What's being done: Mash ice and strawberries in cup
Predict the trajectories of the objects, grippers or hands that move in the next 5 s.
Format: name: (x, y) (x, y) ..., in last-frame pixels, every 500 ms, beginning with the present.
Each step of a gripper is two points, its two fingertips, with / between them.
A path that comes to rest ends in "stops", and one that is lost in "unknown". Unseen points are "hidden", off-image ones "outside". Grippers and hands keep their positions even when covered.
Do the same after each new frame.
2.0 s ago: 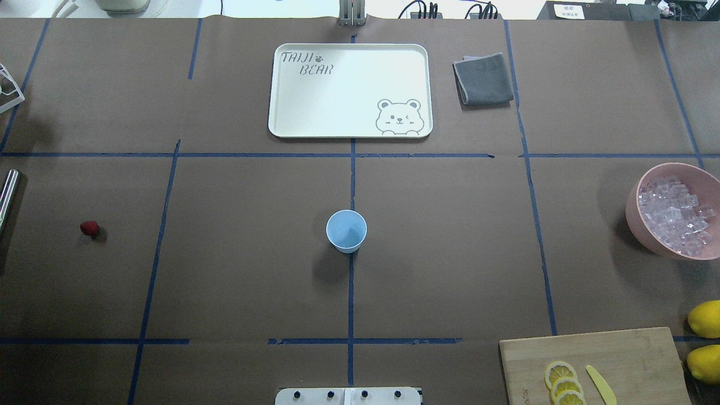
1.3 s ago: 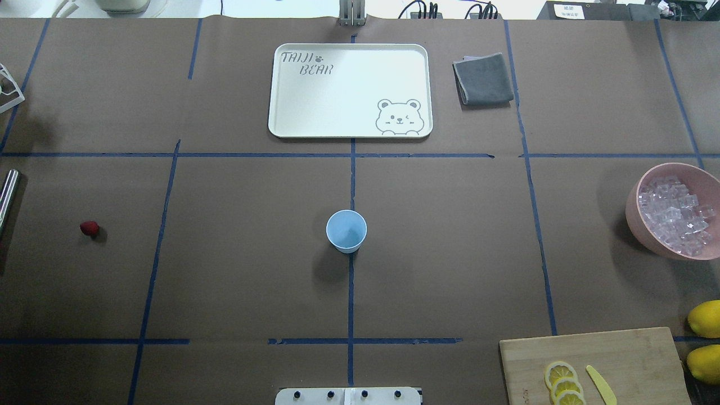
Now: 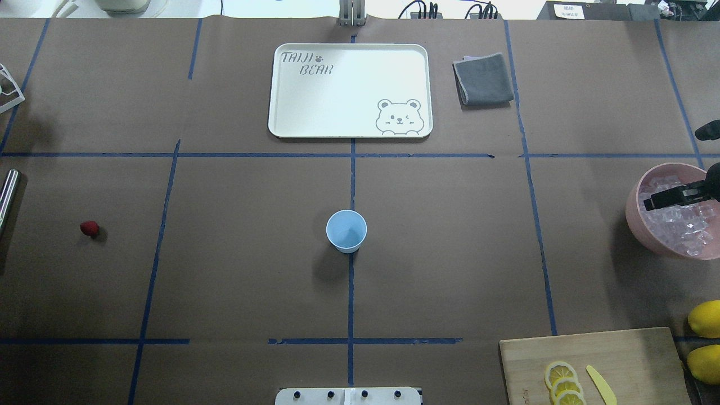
clear ice cube: (659, 219) (659, 219) (659, 219) (658, 213) (616, 192) (566, 170) hidden hidden hidden hidden (345, 240)
robot's right gripper: (646, 205)/(682, 198) (649, 217)/(682, 210) (653, 219)/(681, 214) (659, 216)/(668, 214) (639, 188)/(649, 186) (534, 170)/(544, 169) (418, 192)/(429, 191) (346, 214)/(357, 214) (335, 221)/(347, 221) (329, 232)/(366, 233) (333, 214)/(379, 216)

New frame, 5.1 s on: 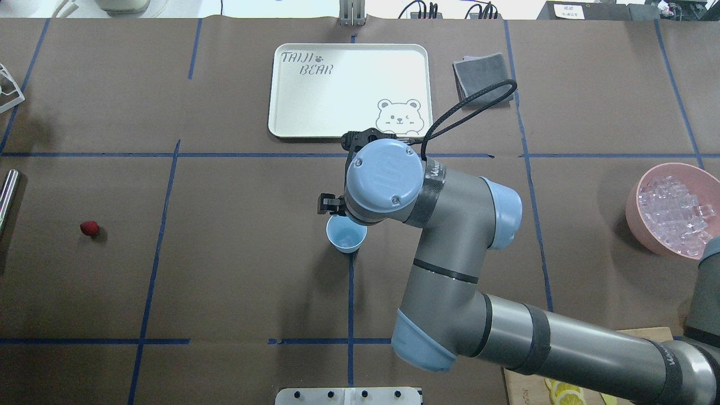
clear ice cube: (689, 233) (689, 233) (689, 233) (689, 233) (689, 233) (689, 233) (689, 233) (689, 233) (689, 228) (653, 204) (619, 185)
robot's right gripper: (337, 210)/(383, 211) (416, 168)/(461, 164) (553, 142)/(598, 132) (665, 166)/(706, 152) (682, 187)/outside (677, 215)/(716, 203) (684, 230)/(719, 219) (688, 232)/(713, 224) (690, 228)/(700, 225) (670, 208)/(680, 205) (555, 180)/(565, 178)

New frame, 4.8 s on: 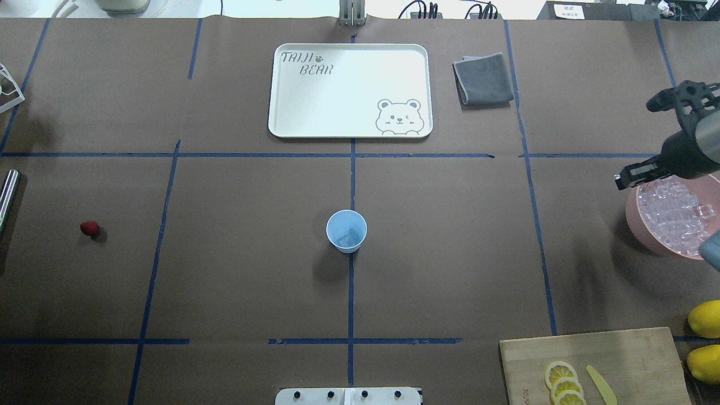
clear ice cube: (619, 185) hidden hidden hidden hidden (345, 234) stops
robot's right gripper: (615, 186)/(624, 183) (484, 186)/(494, 185) (381, 204)/(392, 205) (344, 228)/(355, 229) (334, 230)/(360, 231) (326, 222)/(374, 225) (378, 180)/(424, 182) (494, 164)/(538, 159) (635, 184)/(676, 171) (681, 202)/outside (680, 202)/outside

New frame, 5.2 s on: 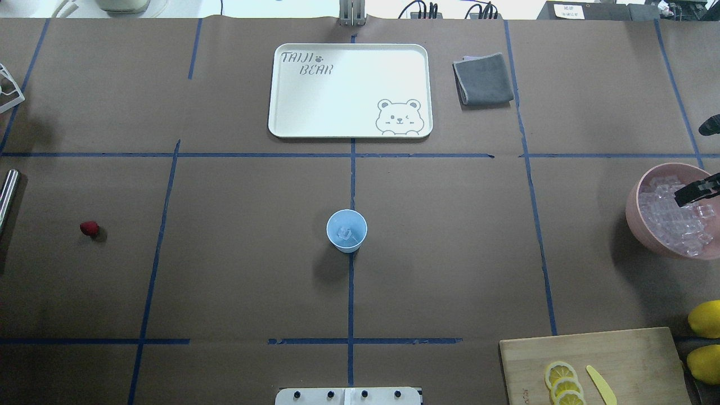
clear ice cube: (676, 210) (676, 210) (673, 206) (664, 191) (613, 177) (488, 171) (387, 190) hidden hidden hidden (353, 234)
robot's right gripper: (678, 202)/(719, 190) (674, 207)/(710, 196) (676, 209)/(702, 201) (678, 203)/(688, 199) (621, 166)/(631, 163) (481, 168)/(491, 167) (378, 186)/(390, 187) (333, 212)/(345, 213) (335, 222)/(346, 223) (322, 231)/(358, 232) (317, 220)/(364, 221)

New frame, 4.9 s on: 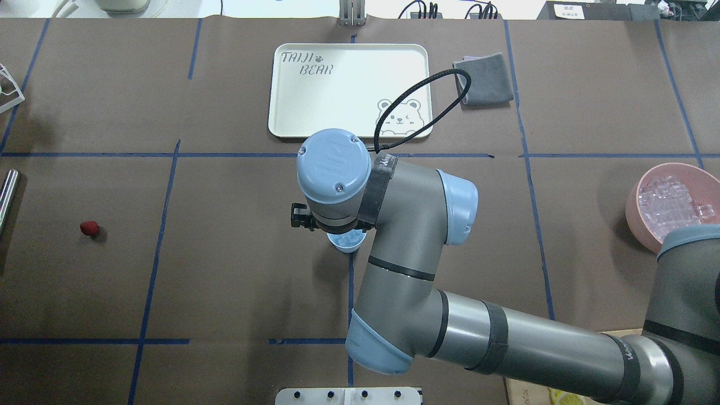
robot's left gripper: outside outside outside outside outside outside outside outside/(39, 187) (51, 203)/(91, 210) (68, 216)/(105, 222) (76, 220)/(111, 225)
robot's right gripper: (315, 224)/(362, 226) (352, 171)/(399, 171) (490, 132)/(534, 123) (655, 151)/(699, 135) outside outside stops

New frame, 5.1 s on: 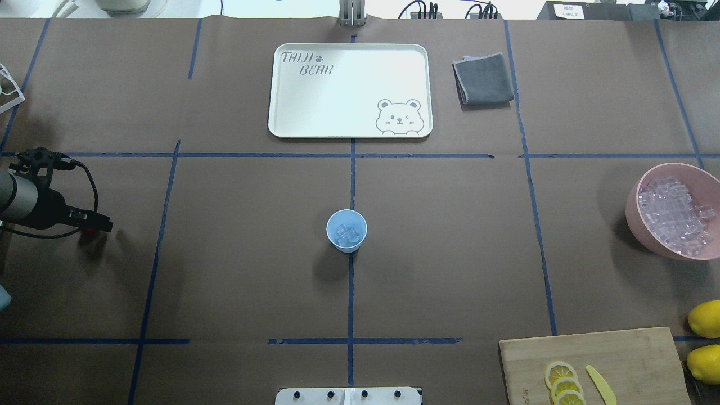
red strawberry: (90, 228) (90, 228) (134, 217) (184, 203) (233, 190) (303, 208) hidden hidden (347, 240) stops
robot's left gripper: (76, 220)/(111, 226) (89, 225)/(102, 227) (99, 216)/(112, 218) (151, 182)/(166, 184) (222, 177)/(238, 176) (294, 204)/(310, 203) (335, 219)/(351, 217) (343, 224)/(365, 222) (323, 223)/(370, 220) (218, 198)/(267, 204) (46, 148)/(96, 162)

